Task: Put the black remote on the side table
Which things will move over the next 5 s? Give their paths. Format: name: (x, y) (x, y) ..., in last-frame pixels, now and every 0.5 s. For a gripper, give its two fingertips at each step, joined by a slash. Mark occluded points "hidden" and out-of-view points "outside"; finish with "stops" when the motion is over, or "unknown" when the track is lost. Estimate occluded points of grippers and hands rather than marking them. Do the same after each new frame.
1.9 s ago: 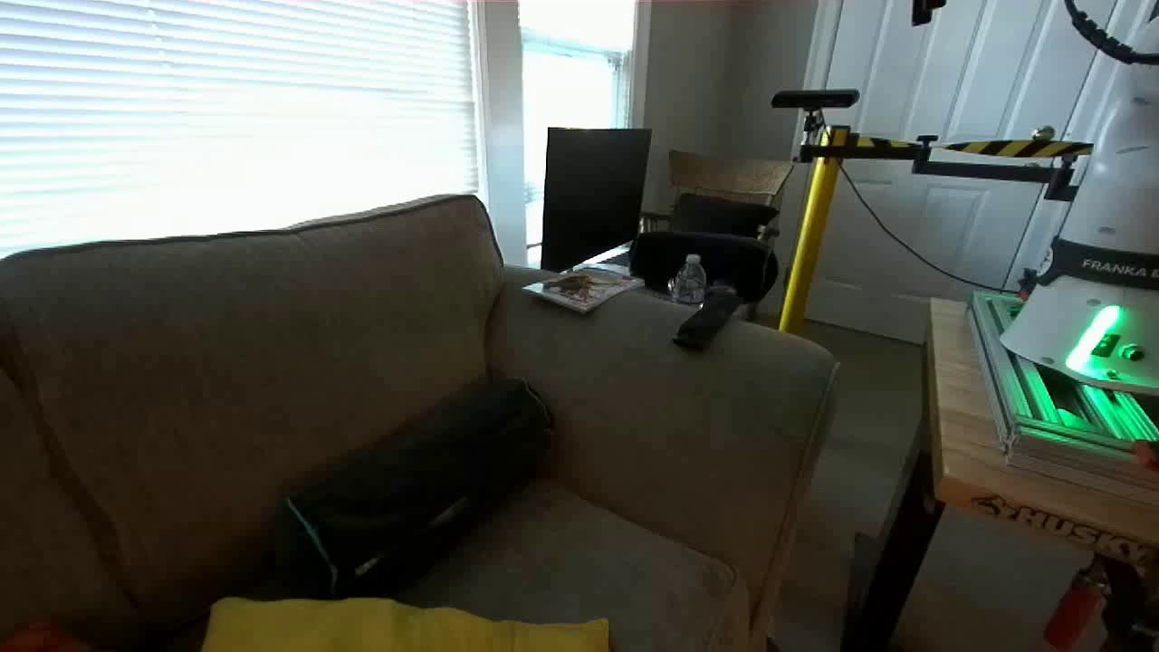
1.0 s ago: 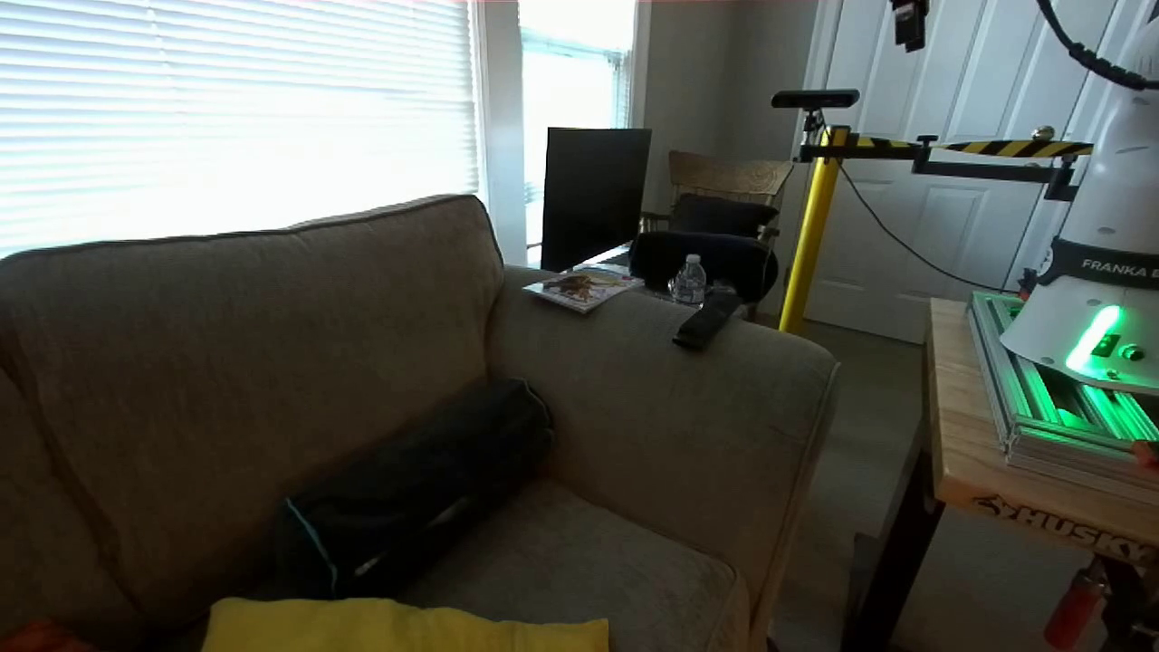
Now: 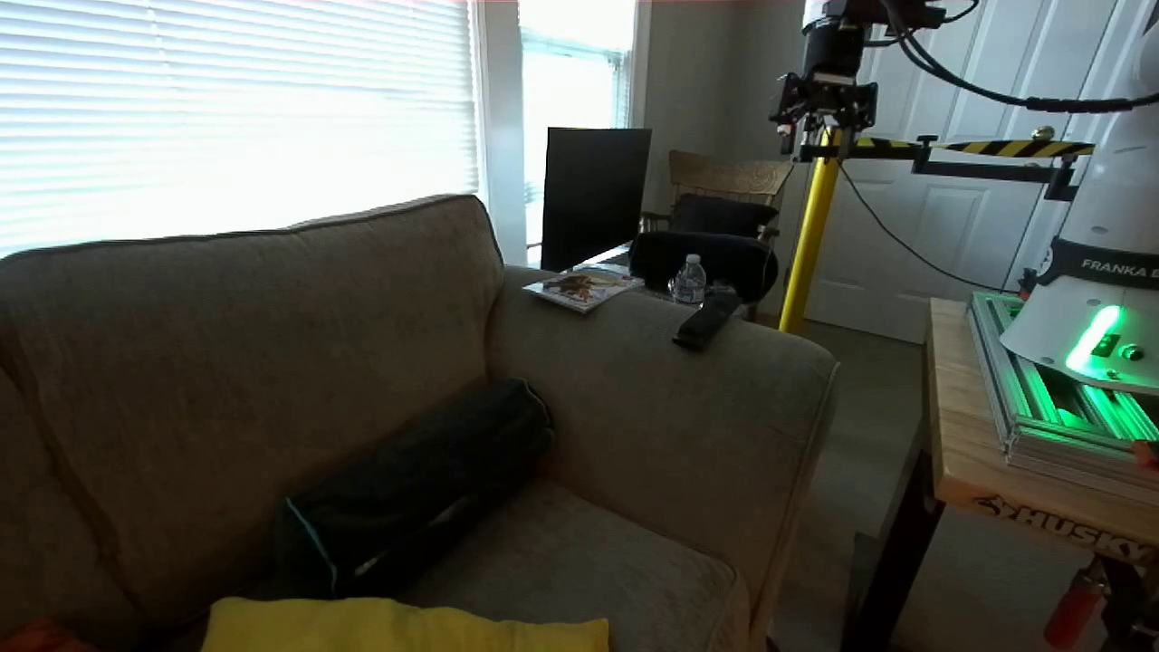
black remote: (708, 321) (708, 321) (708, 321) (708, 321) (708, 321) (708, 321) (706, 321) (702, 321) (698, 321) (714, 291) (761, 221)
gripper: (841, 159)/(788, 155) (772, 197)/(720, 185) (788, 251)/(734, 246) (787, 283)/(733, 281) (746, 290)/(696, 284) (730, 302)/(680, 295) (727, 313)/(679, 307) (728, 325)/(681, 319) (715, 326)/(686, 322) (720, 311)/(689, 307) (777, 228)/(744, 231)

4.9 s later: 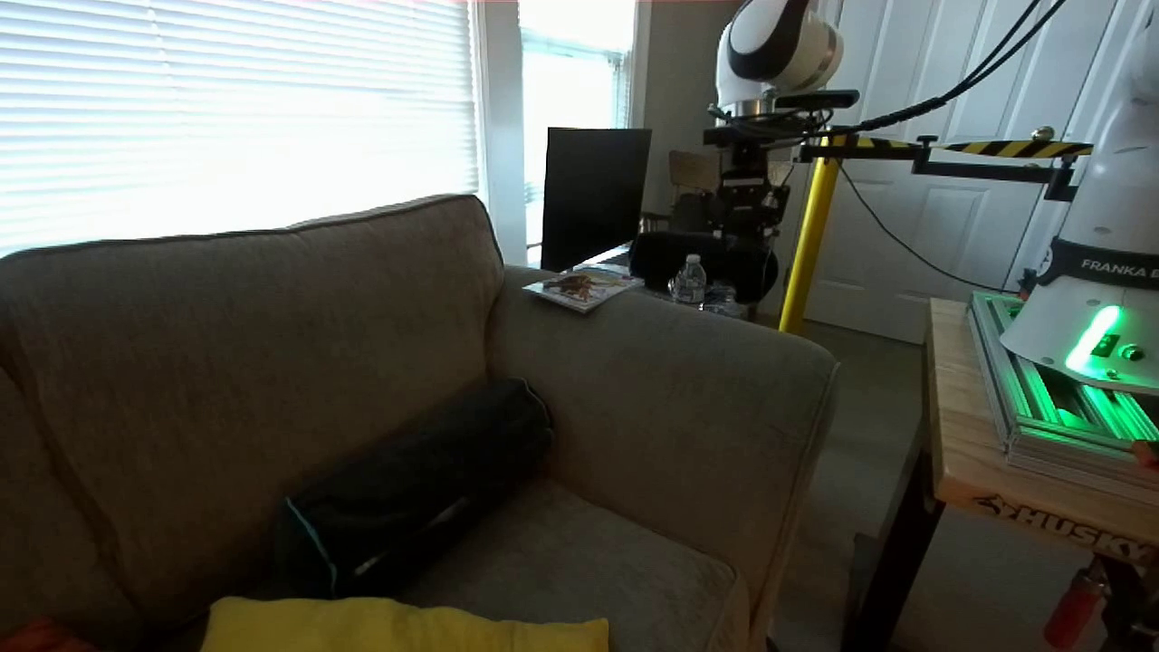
black remote: (746, 239) (798, 173) (808, 156) (766, 161) (732, 170) (711, 179) (693, 201) (676, 225) (673, 239) (666, 266) (659, 295)
gripper: (759, 251)/(726, 253) (812, 175)/(782, 178) (823, 159)/(795, 160) (777, 165)/(753, 164) (742, 175)/(724, 175) (724, 177)/(708, 180) (703, 200)/(687, 203) (685, 223)/(673, 229) (684, 228)/(672, 234) (684, 263)/(675, 272) (674, 278)/(667, 289)

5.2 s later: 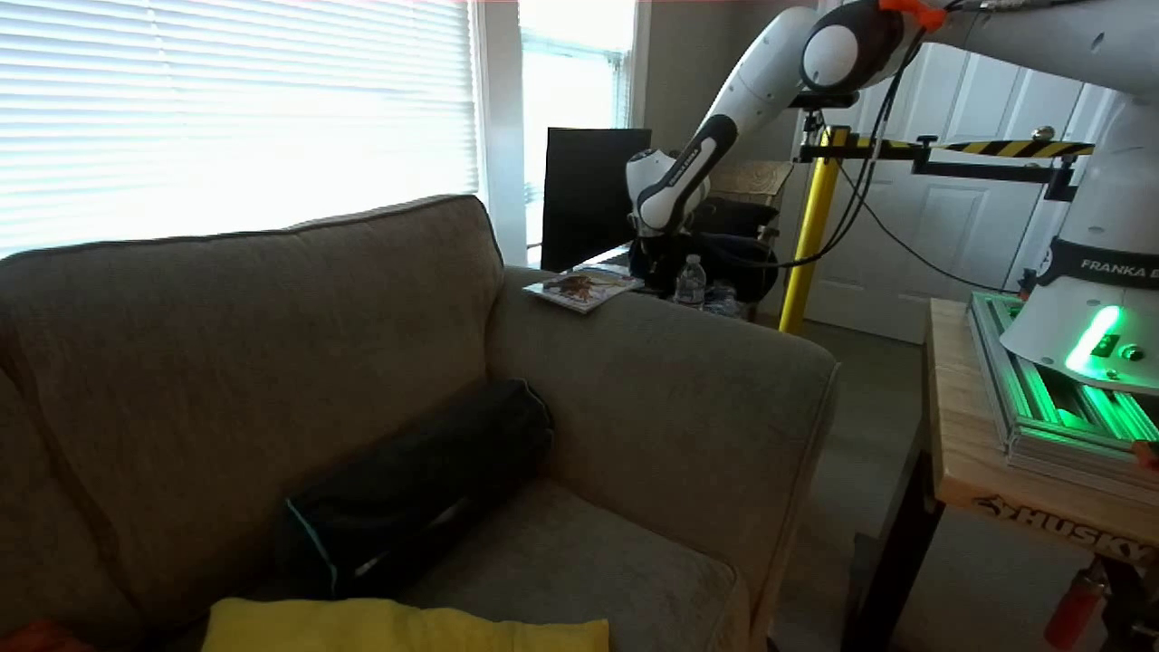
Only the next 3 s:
gripper: (669, 284)/(664, 296) (668, 295)/(664, 307) (673, 293)/(668, 307) (674, 271)/(664, 290) (675, 241)/(662, 259) (683, 205)/(665, 222) (696, 173)/(678, 188)

